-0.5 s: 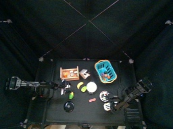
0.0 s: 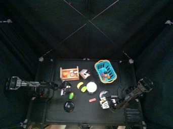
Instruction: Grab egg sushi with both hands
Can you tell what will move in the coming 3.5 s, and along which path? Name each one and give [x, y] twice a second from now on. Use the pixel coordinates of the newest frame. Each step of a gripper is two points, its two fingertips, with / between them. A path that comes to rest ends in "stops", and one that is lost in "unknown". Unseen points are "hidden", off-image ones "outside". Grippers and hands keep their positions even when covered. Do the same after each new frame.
egg sushi: [102, 102] [96, 99] [89, 96] [88, 95] stops
left gripper: [71, 92]/[72, 86] [75, 94]/[77, 88] [80, 96]/[82, 89] [83, 96]/[85, 90] [85, 96]/[88, 91] stops
right gripper: [101, 103]/[103, 99] [95, 100]/[97, 96] [88, 97]/[90, 93] stops

